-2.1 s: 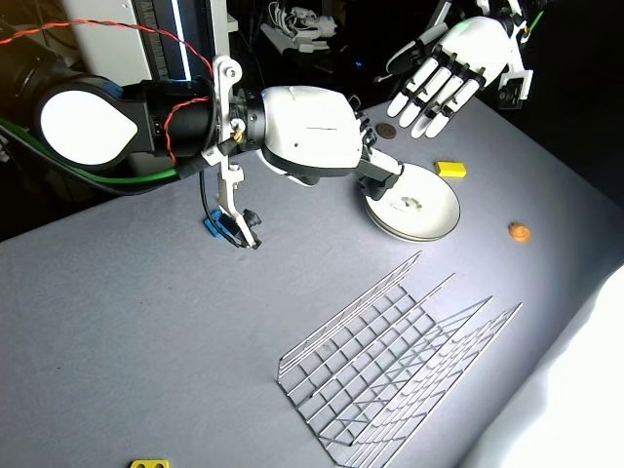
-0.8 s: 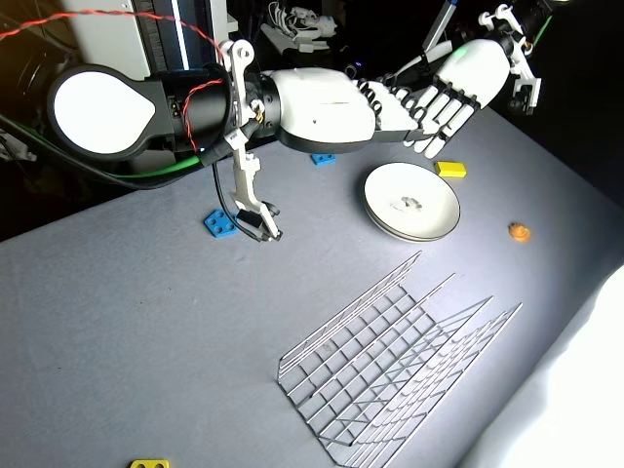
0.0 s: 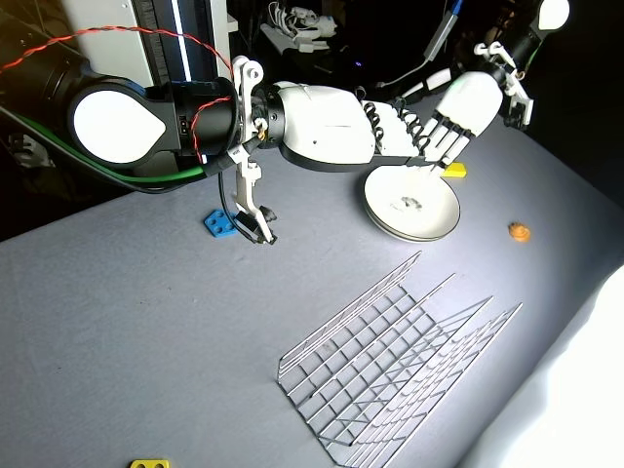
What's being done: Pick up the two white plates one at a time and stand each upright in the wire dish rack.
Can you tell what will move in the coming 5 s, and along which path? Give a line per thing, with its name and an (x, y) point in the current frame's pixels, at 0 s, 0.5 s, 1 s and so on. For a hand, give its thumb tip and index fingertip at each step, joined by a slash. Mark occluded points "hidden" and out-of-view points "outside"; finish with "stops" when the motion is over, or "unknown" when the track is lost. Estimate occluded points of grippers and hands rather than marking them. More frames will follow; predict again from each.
white plate with dark rim: (411, 201) (411, 201) (411, 201) (411, 201) (404, 205) (396, 209) stops
left robot hand: (330, 151)/(437, 148) (328, 151)/(438, 148) (327, 149)/(437, 145) (324, 152)/(438, 146) (319, 166)/(438, 149) (320, 188)/(432, 154) (327, 206)/(429, 171) (332, 213)/(423, 185) (336, 221)/(417, 198) (343, 224)/(413, 204) (354, 230)/(409, 210)
right robot hand: (398, 99)/(409, 164) (400, 109)/(404, 176) (403, 116)/(404, 182) (403, 119)/(405, 184) (393, 121)/(391, 188) (379, 128)/(374, 193) (375, 134)/(372, 195) stops

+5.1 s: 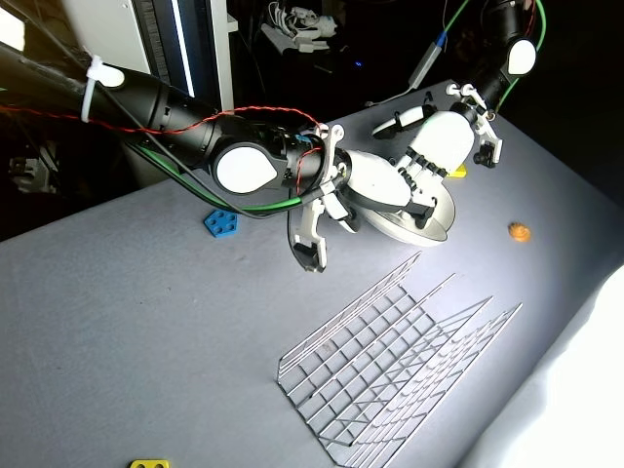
white plate with dark rim: (400, 211) (399, 210) (403, 211) (411, 195) (418, 179) (424, 164) (432, 152) (440, 154) (435, 181) (430, 208) (429, 241)
left robot hand: (356, 231)/(408, 212) (357, 224)/(389, 206) (371, 225)/(397, 209) (388, 192)/(422, 188) (398, 168)/(433, 174) (405, 148)/(440, 163) (410, 130)/(449, 152) (414, 132)/(458, 156) (409, 159)/(459, 178) (405, 185)/(460, 200) (405, 212)/(453, 224)
right robot hand: (373, 135)/(376, 197) (374, 133)/(379, 195) (386, 114)/(404, 173) (403, 84)/(434, 147) (408, 78)/(441, 140) (409, 78)/(442, 141) (412, 84)/(444, 149) (412, 90)/(442, 155) (410, 104)/(436, 170) (409, 119)/(430, 185) (409, 125)/(428, 190)

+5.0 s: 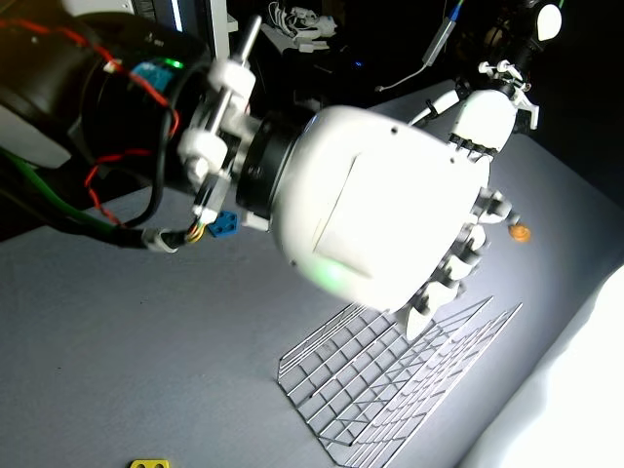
white plate with dark rim: (429, 241) (417, 274) (403, 312) (396, 340) (390, 359) (381, 366) (376, 370) (371, 375) stops
left robot hand: (405, 212)/(453, 224) (390, 226)/(436, 255) (392, 266)/(420, 290) (387, 297)/(413, 316) (387, 321)/(409, 345) (381, 330)/(401, 357) (377, 334)/(396, 361) (377, 336)/(393, 365) (392, 329)/(401, 370) (402, 323)/(422, 379) (401, 314)/(433, 378)

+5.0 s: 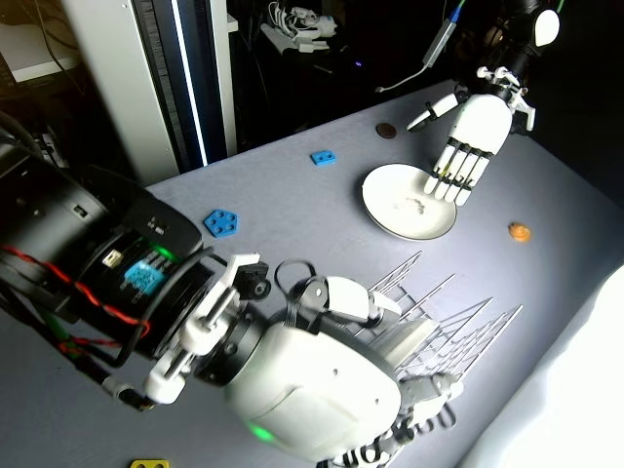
white plate with dark rim: (409, 202) (409, 202) (410, 202) (423, 204) (429, 203) (428, 202) (428, 202) (427, 202) (426, 202) (426, 201) (423, 197)
left robot hand: (401, 314)/(433, 378) (433, 272)/(507, 343) (442, 205)/(566, 225) (396, 168)/(539, 140) (355, 183)/(477, 137) (358, 202)/(461, 161) (375, 208)/(464, 179) (387, 213)/(458, 188) (394, 217)/(441, 195) (398, 219)/(425, 197) (402, 211)/(429, 191)
right robot hand: (407, 129)/(427, 192) (416, 131)/(437, 194) (418, 133)/(442, 196) (415, 134)/(438, 196) stops

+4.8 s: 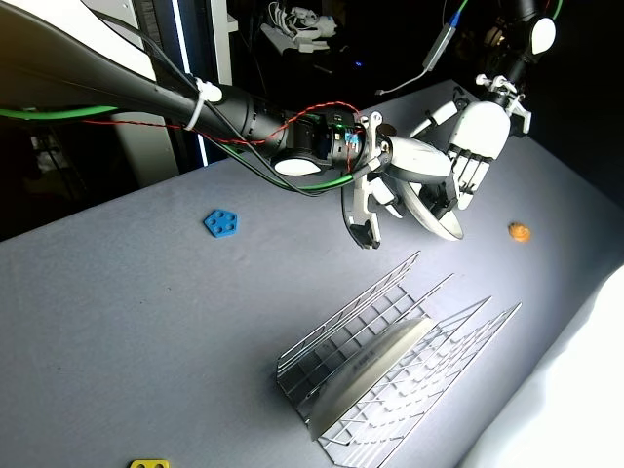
white plate with dark rim: (426, 200) (419, 193) (423, 178) (439, 174) (447, 183) (439, 188) (436, 195) (425, 208) (416, 226) (409, 253) (409, 264)
left robot hand: (402, 217)/(424, 196) (403, 202)/(436, 184) (408, 186)/(446, 164) (420, 179)/(462, 152) (423, 182)/(466, 157) (414, 182)/(456, 178) (413, 182)/(449, 187) (402, 187)/(432, 199) (398, 198)/(419, 222) (398, 220)/(412, 250) (397, 231)/(413, 265)
right robot hand: (409, 137)/(433, 196) (419, 123)/(444, 193) (434, 99)/(455, 178) (448, 78)/(465, 168) (455, 75)/(471, 168) (456, 77)/(473, 170) (455, 80)/(471, 174) (450, 87)/(466, 178) (447, 89)/(464, 179) (442, 93)/(461, 179) (438, 96)/(459, 179)

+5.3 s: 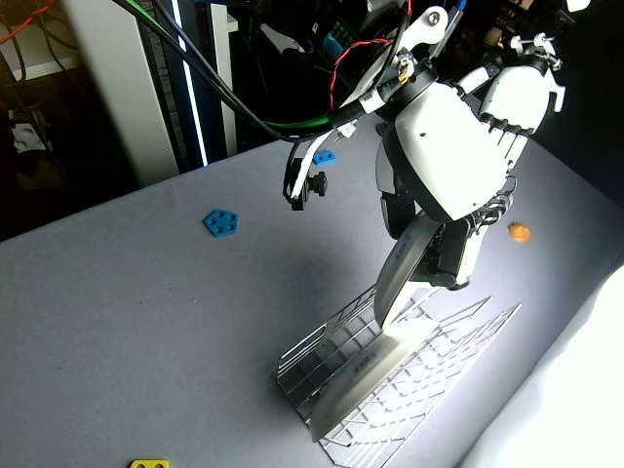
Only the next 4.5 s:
white plate with dark rim: (372, 380) (377, 386) (383, 392) (395, 399) (402, 403) (402, 403) (404, 405) (407, 401) stops
white plate with dark rim: (409, 270) (406, 281) (405, 292) (405, 302) (404, 309) (402, 310) (402, 309) (403, 307) (405, 306) (414, 297)
wire dish rack: (392, 368) (395, 371) (399, 374) (407, 379) (411, 382) stops
left robot hand: (396, 238)/(413, 274) (394, 249)/(412, 285) (393, 261)/(412, 297) (393, 275)/(415, 310) (391, 284)/(414, 319) (389, 287)/(413, 322) (389, 283)/(418, 323) (387, 279)/(422, 320) (390, 277)/(435, 321) (410, 257)/(472, 300)
right robot hand: (436, 98)/(458, 179) (432, 102)/(457, 179) (429, 104)/(455, 178) (428, 105)/(455, 178) (428, 105)/(454, 178) (428, 106)/(454, 178) (426, 106)/(453, 177) stops

